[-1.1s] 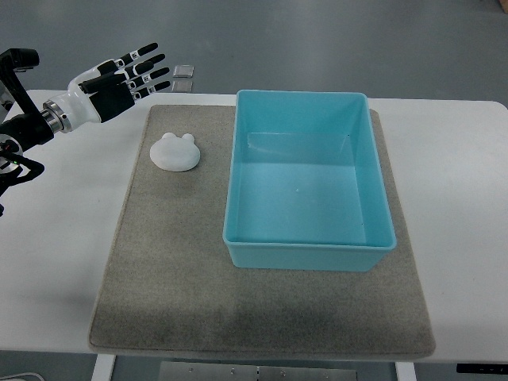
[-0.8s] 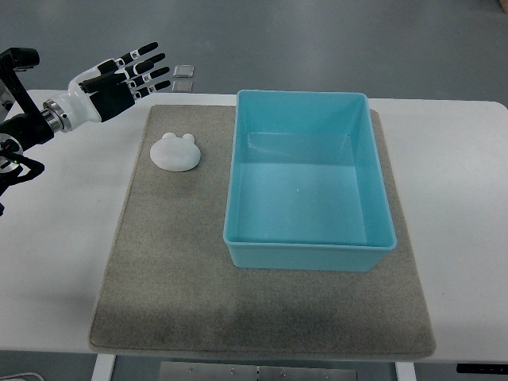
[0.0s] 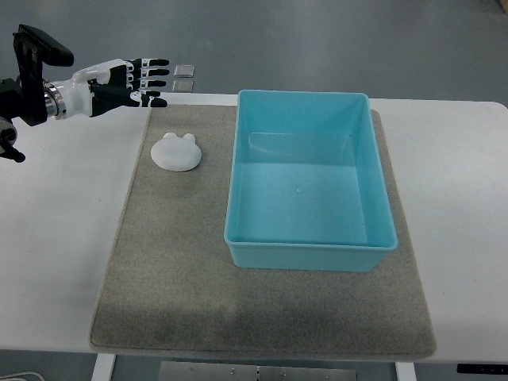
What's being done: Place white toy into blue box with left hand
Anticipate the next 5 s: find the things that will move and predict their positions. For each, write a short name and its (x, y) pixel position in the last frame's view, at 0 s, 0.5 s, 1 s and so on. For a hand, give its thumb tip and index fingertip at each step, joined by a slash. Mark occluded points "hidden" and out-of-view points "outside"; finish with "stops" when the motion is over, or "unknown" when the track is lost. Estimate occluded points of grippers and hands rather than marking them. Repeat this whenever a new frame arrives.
white toy: (175, 153) (175, 153) (175, 153) (175, 153) (175, 153) (176, 155) (179, 154) (185, 118) (193, 71) (229, 96) (269, 131)
black and white robot hand: (166, 103)/(168, 62) (163, 140)/(182, 88) (163, 160)/(190, 109) (169, 169)/(197, 121) (169, 171)/(196, 124) (171, 173)/(195, 137) (181, 168)/(193, 140) (190, 128)/(197, 101) (198, 82)/(206, 52) (231, 110)/(247, 82) (267, 149)/(293, 123)

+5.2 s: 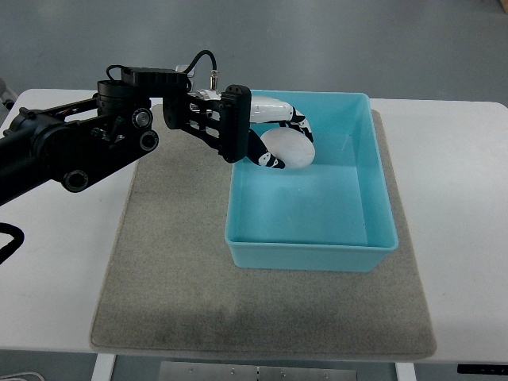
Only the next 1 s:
white toy: (287, 147) (288, 164) (289, 171)
black and white robot hand: (283, 166)/(313, 141) (297, 126)/(317, 67) (272, 81)/(277, 25)

